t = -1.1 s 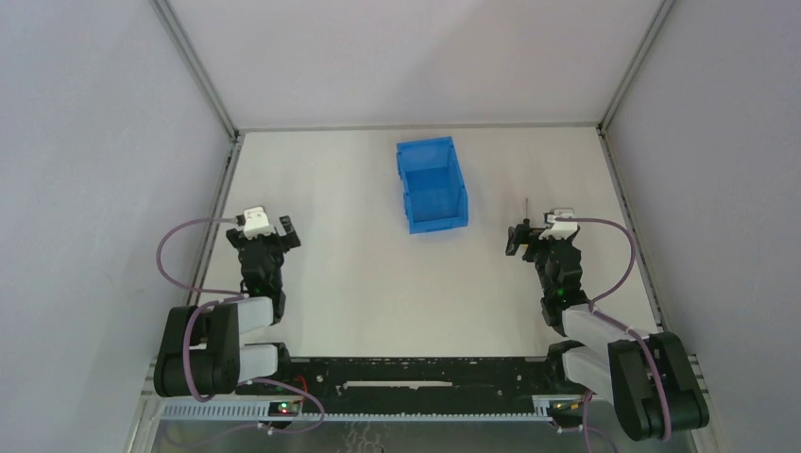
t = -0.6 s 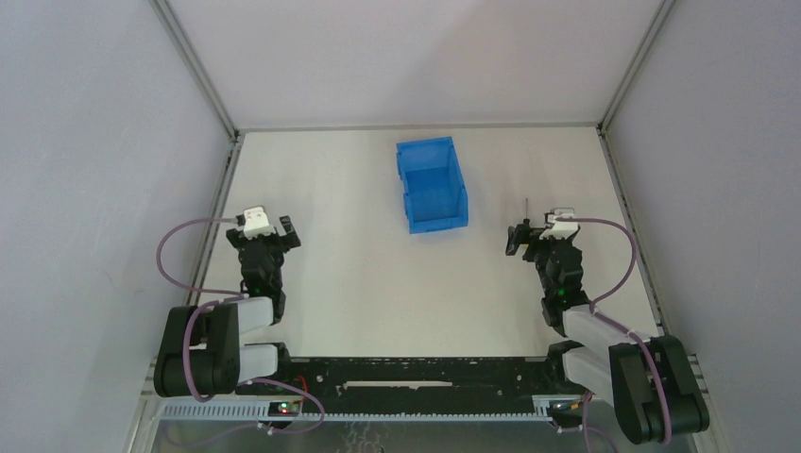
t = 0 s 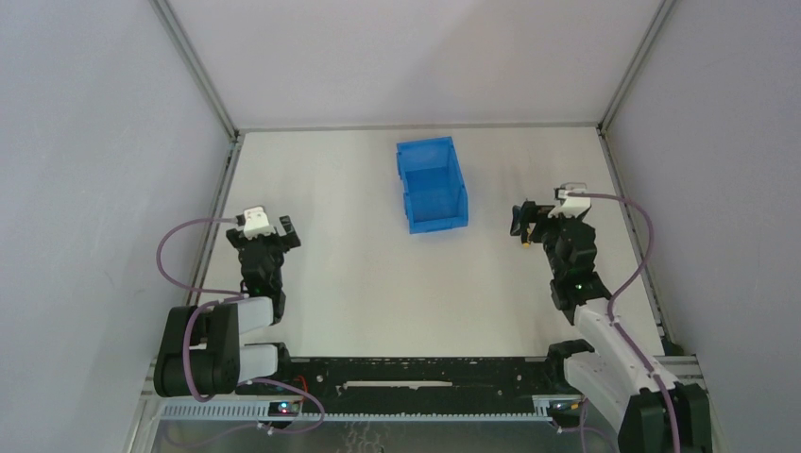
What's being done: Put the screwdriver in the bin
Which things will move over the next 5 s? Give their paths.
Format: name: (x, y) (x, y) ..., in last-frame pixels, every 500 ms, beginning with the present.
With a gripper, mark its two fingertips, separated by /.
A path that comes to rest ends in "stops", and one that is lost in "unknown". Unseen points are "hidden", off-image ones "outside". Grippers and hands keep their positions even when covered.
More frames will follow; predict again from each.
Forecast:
black and yellow screwdriver: (526, 223) (526, 223) (526, 223) (526, 223) (526, 223) (526, 223) (524, 222) (527, 215) (540, 195) (568, 157) (543, 161)
right gripper: (514, 233)/(551, 238) (529, 216)/(569, 223) (536, 208)/(580, 215) (525, 206)/(566, 212) (510, 209)/(546, 213) (503, 220)/(538, 223) (509, 227)/(532, 230) (521, 224)/(531, 226) (533, 211)/(544, 212) (557, 189)/(569, 191) (536, 193)/(548, 195)

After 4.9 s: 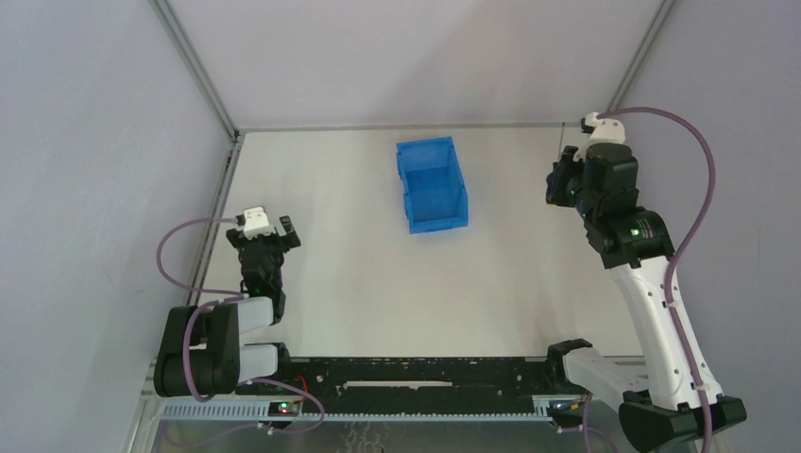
black and yellow screwdriver: (558, 161) (486, 159) (449, 155) (435, 179) (431, 193) (431, 196) (426, 198) stops
right gripper: (549, 194)/(562, 196) (482, 189)/(495, 189) (445, 183)/(457, 183) (430, 196)/(442, 196) (426, 204)/(437, 204) (426, 204)/(439, 205) (422, 197)/(443, 198) (426, 169)/(449, 171) (427, 160)/(472, 164) (477, 158)/(521, 164) (513, 158)/(556, 166)

